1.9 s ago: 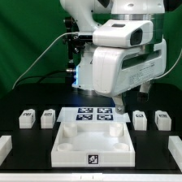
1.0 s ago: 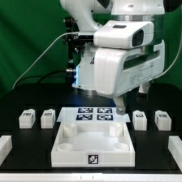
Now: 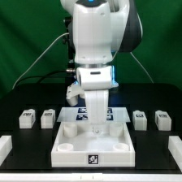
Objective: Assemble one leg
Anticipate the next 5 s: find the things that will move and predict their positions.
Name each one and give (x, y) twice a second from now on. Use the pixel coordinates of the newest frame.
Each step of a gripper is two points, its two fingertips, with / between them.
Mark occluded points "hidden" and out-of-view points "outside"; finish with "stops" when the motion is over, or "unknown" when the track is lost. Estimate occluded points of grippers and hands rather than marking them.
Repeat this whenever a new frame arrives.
white square tabletop: (93, 144) (93, 144) (95, 144) (95, 144) (113, 150) (133, 156) (138, 157) stops
gripper: (96, 133)/(94, 122) (93, 132)/(93, 126) (93, 129)/(93, 128) (93, 129)/(93, 128) (107, 135)/(106, 134) (129, 140)/(129, 139) (131, 142)/(131, 141) (132, 147)/(129, 137) (132, 149)/(128, 136) (129, 141)/(129, 129) (146, 119)/(161, 111)

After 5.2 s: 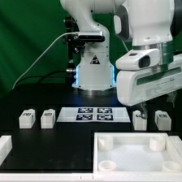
white table leg with tags: (163, 120) (163, 120) (163, 120) (163, 120) (163, 120) (163, 120) (163, 115) (163, 108) (163, 101) (159, 96) (155, 95)
gripper: (149, 118)/(168, 110) (153, 114)/(180, 110) (154, 112)/(180, 109) (155, 117)/(180, 115) (156, 118)/(180, 117) (155, 119)/(179, 118) (161, 119)/(172, 118) (161, 119)/(172, 118) (157, 105)/(169, 103) (152, 98)/(165, 97) (145, 98)/(159, 96)

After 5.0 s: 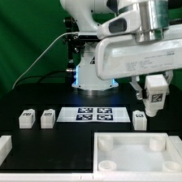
white table leg with tags: (155, 95) (141, 102) (161, 121) (171, 136) (175, 142) (175, 145) (174, 148) stops
gripper: (145, 98)/(159, 96) (134, 106)/(149, 105) (157, 127)/(173, 125) (161, 140)/(177, 138) (166, 145)/outside (165, 148)/(180, 146) (165, 153)/(180, 151) (155, 155)/outside (154, 155)/outside (154, 140)/outside (154, 142)/outside

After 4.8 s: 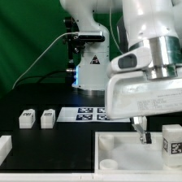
gripper: (151, 142)/outside (159, 142)/outside (165, 143)/outside (165, 142)/outside (164, 140)/(177, 146) (165, 139)/(175, 147) (164, 136)/outside (154, 145)/outside (163, 145)/outside (167, 143)/(180, 150) (176, 143)/(176, 153)

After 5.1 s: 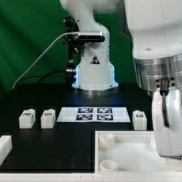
gripper: (176, 143)/(176, 153) (173, 140)/(180, 159) (163, 142)/outside (151, 147)/outside (163, 146)/(180, 150) (167, 143)/(171, 151) (170, 141)/(167, 149) (172, 137)/(177, 154) (163, 139)/outside (159, 146)/outside (170, 146)/outside

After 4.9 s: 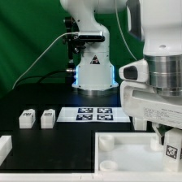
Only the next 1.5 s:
white square tabletop: (139, 157) (139, 154) (137, 152) (133, 156)
white table leg with tags: (175, 152) (176, 151) (173, 150) (167, 151)
gripper: (170, 146)/outside (176, 145)/(180, 153) (176, 145)/(173, 153) outside/(178, 154)

